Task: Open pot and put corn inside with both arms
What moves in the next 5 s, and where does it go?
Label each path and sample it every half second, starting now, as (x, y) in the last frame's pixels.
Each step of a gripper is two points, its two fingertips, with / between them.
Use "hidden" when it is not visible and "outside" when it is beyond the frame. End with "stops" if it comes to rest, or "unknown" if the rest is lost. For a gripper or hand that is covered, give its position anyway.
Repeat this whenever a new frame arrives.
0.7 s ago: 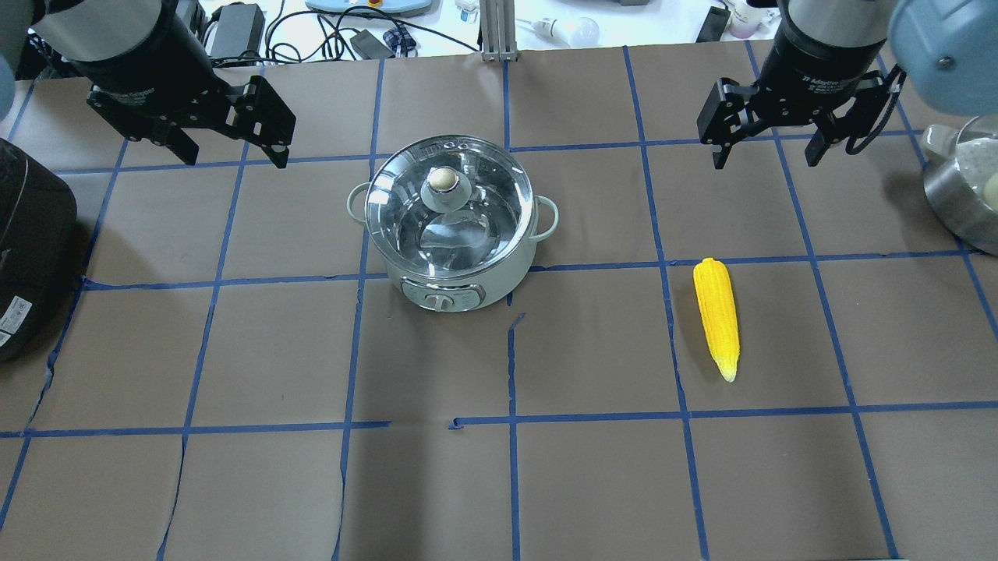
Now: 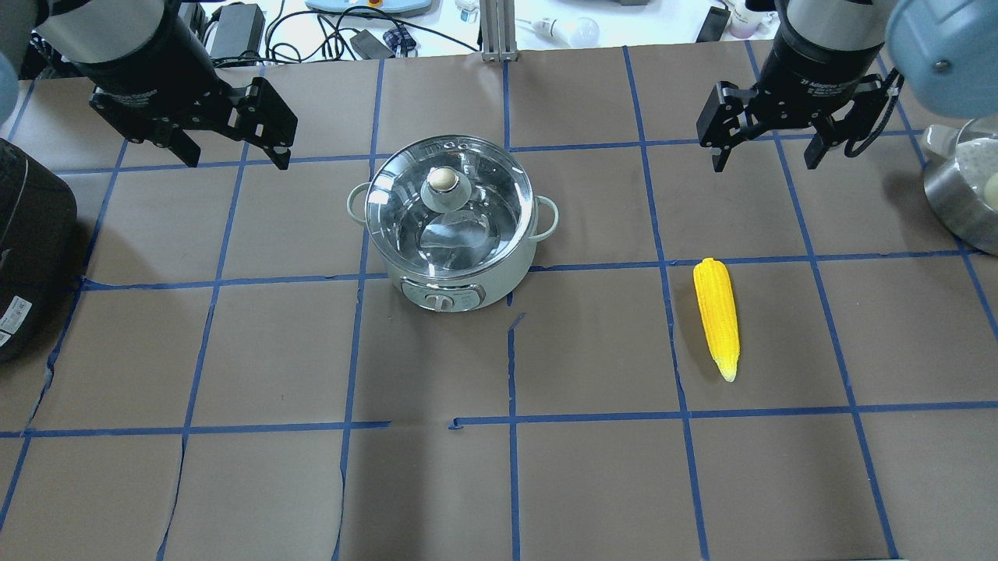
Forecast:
glass pot lid: (449, 206) (449, 206) (449, 206) (449, 206) (449, 206) (449, 206) (449, 206) (449, 206) (446, 200) (388, 191) (289, 191)
yellow corn cob: (717, 318) (717, 318) (717, 318) (717, 318) (717, 318) (717, 318) (717, 318) (717, 318) (717, 318) (716, 281) (693, 215)
robot's left gripper: (202, 161)/(284, 162) (205, 163)/(287, 164) (204, 163)/(287, 164) (204, 164)/(286, 164) (270, 157)/(348, 147) (385, 163)/(447, 154) (418, 178)/(474, 169) (422, 181)/(473, 173) (428, 187)/(461, 182) (394, 167)/(429, 161) (258, 168)/(294, 161)
robot's right gripper: (719, 165)/(804, 163) (719, 167)/(804, 164) (717, 168)/(801, 166) (718, 169)/(803, 166) (715, 182)/(797, 180) (701, 229)/(772, 226) (705, 281)/(769, 278) (693, 312)/(752, 310) (690, 315)/(743, 314) (707, 301)/(734, 301) (686, 201)/(717, 203)

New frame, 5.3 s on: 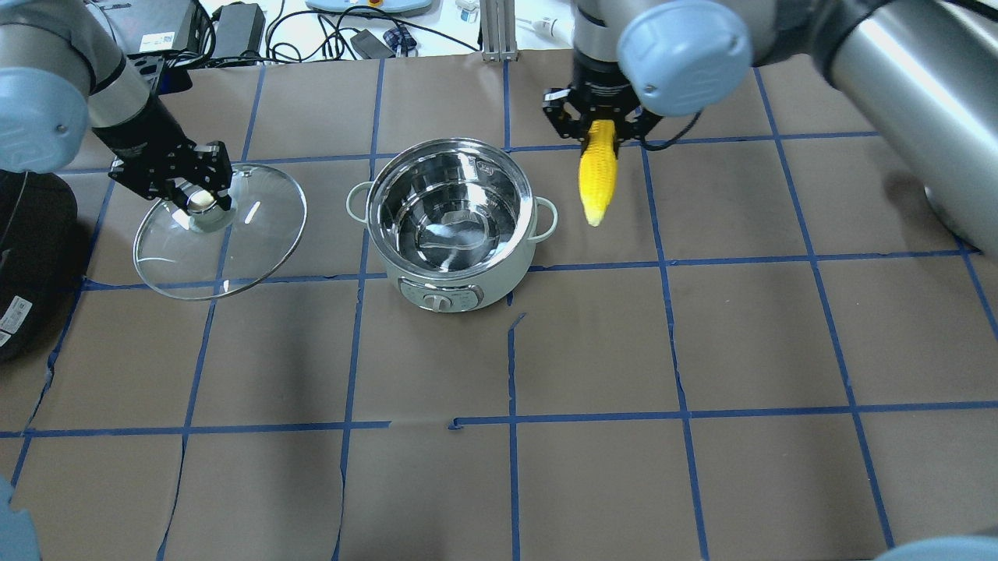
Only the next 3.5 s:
glass pot lid: (220, 231) (203, 269) (193, 285) (197, 291) stops
yellow corn cob: (597, 167) (489, 185) (452, 215) stops
robot's left gripper: (196, 209)/(230, 204) (177, 255)/(207, 251) (169, 268)/(199, 264) (172, 274)/(201, 269) (157, 271)/(209, 262) (176, 225)/(237, 213) (218, 158)/(295, 147) (213, 152)/(296, 145)
robot's right gripper: (589, 152)/(618, 154) (475, 170)/(497, 168) (440, 204)/(464, 200) (420, 195)/(479, 187) (511, 125)/(578, 124) (652, 131)/(726, 130) (718, 167)/(798, 161) (725, 172)/(809, 167)

